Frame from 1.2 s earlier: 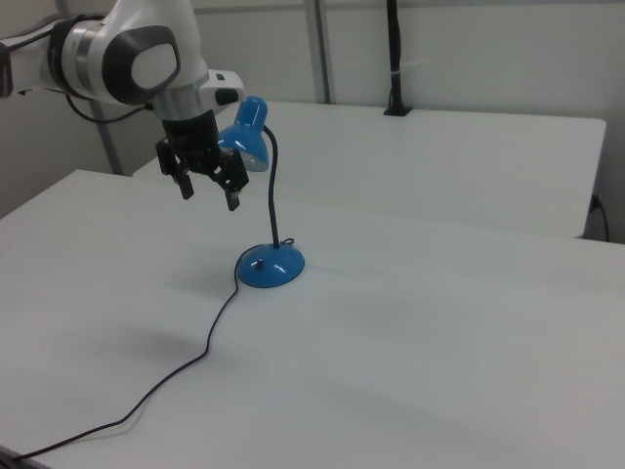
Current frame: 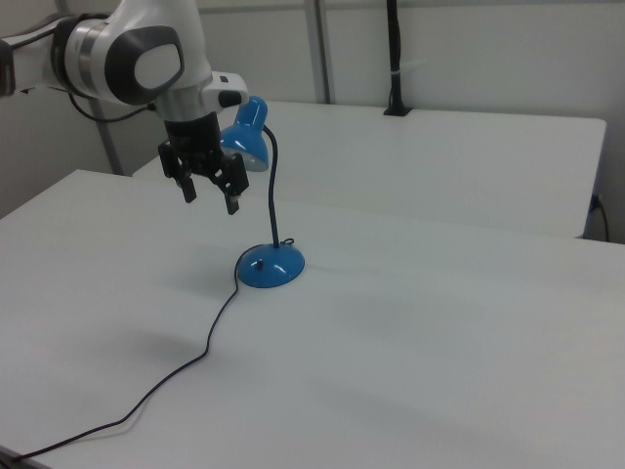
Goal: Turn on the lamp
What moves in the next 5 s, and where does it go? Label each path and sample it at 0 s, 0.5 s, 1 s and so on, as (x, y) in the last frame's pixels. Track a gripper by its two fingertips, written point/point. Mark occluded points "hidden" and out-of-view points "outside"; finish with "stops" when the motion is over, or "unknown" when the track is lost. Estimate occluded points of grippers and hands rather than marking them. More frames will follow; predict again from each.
gripper: (234, 211)/(194, 201) (217, 215)/(210, 213) (215, 217)/(215, 217) (236, 246)/(236, 245) (252, 262)/(251, 261) (255, 253)/(254, 253) (259, 256)/(259, 256) (258, 256)/(257, 256) (262, 253)/(261, 252) (261, 247)/(261, 247) (257, 255)/(257, 255)

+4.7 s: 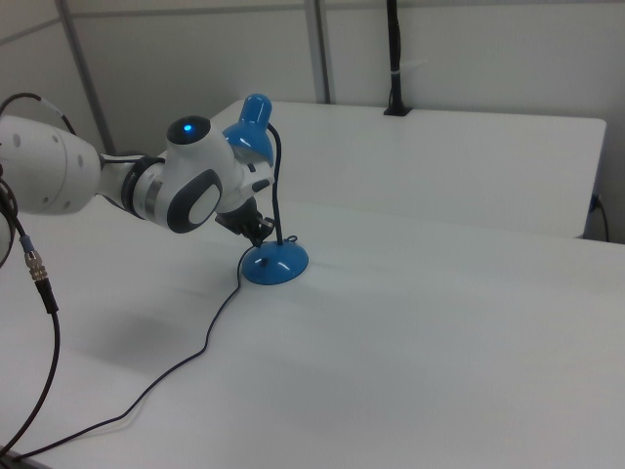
gripper: (259, 245)/(259, 244) (258, 256)/(257, 256) (260, 259)/(260, 259) (261, 260)/(261, 259) (263, 258)/(263, 258) (265, 257)/(265, 256) (268, 255)/(268, 255) (270, 254)/(270, 254) (271, 250)/(271, 250) (262, 241)/(258, 239) (228, 222)/(198, 210)

